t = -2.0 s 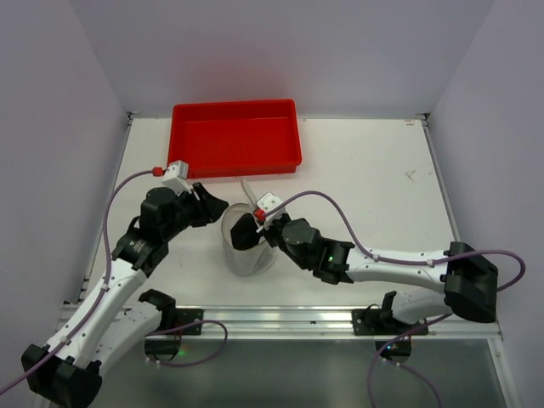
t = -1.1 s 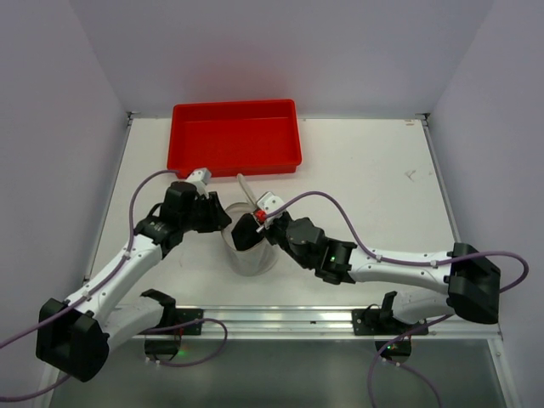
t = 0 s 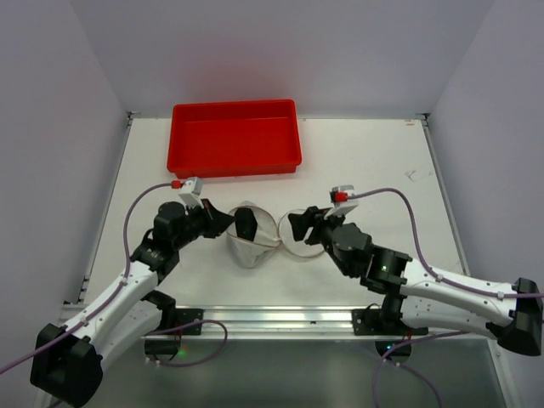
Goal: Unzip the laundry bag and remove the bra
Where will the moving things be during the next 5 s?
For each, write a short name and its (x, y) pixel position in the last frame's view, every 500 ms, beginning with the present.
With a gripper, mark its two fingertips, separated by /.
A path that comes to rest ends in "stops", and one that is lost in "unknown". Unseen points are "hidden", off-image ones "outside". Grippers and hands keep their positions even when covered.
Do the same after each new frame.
white mesh laundry bag: (273, 235) (271, 235) (269, 236) (268, 237) (266, 239) (265, 235) (257, 218) (256, 225) (260, 232) (265, 246) (270, 248)
black bra: (247, 229) (246, 230) (245, 232) (244, 232) (243, 235) (244, 231) (246, 216) (248, 221) (244, 215) (245, 204) (256, 176)
robot's left gripper: (234, 217)/(234, 217) (233, 216)/(233, 216) (229, 218)/(229, 218) (226, 219)/(226, 219) (223, 220)/(223, 220) (219, 220)/(219, 220) (220, 223)/(220, 223) (224, 221)/(224, 221) (228, 221)/(228, 221) (223, 222)/(223, 222) (220, 223)/(222, 223)
robot's right gripper: (289, 215)/(307, 212) (246, 235)/(267, 228) (234, 238)/(255, 232) (231, 232)/(251, 228) (227, 238)/(246, 234) (236, 234)/(237, 233) (237, 215)/(239, 215) (246, 229)/(247, 228) (234, 224)/(236, 223) (239, 212)/(240, 211) (248, 192)/(249, 191)

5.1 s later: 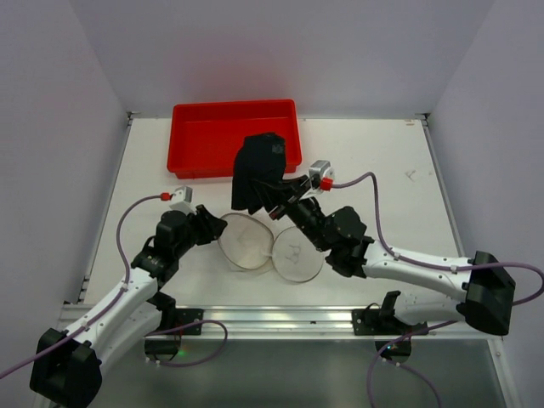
black bra: (258, 172) (263, 124) (241, 120) (235, 139) (242, 144) (244, 143) (245, 143) (245, 143) (245, 143) (242, 142) (232, 137)
robot's left gripper: (216, 224)/(225, 222) (208, 219)/(230, 213) (197, 206)/(219, 202) (187, 206)/(210, 200) (189, 206)/(213, 199) (205, 207)/(228, 202) (207, 210)/(230, 210) (205, 206)/(228, 207) (194, 203)/(218, 203) stops
robot's right gripper: (252, 178)/(254, 177) (254, 125)/(256, 124) (233, 117)/(234, 117) (234, 132)/(237, 133) (248, 128)/(259, 135) (268, 109)/(284, 115) (278, 162)/(295, 163) (253, 149)/(274, 149) (236, 142)/(259, 142) (248, 143)/(252, 144) (232, 130)/(232, 130)

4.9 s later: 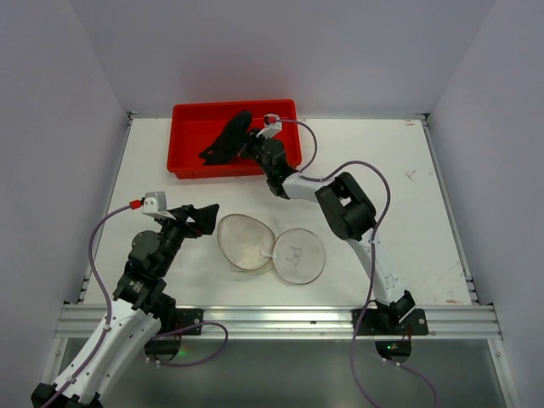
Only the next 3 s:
black bra: (229, 139) (244, 134) (255, 143) (259, 145) stops
robot's left gripper: (192, 205)/(216, 204) (192, 204)/(216, 204) (190, 205)/(214, 203) (192, 205)/(217, 204) (204, 212)/(228, 213) (211, 211)/(235, 216) (211, 210)/(234, 216)
robot's right gripper: (233, 137)/(234, 137) (255, 132)/(266, 138) (268, 113)/(279, 121) (267, 128)/(283, 132) (294, 177)/(325, 177) (309, 195)/(340, 194) (308, 197)/(339, 196)

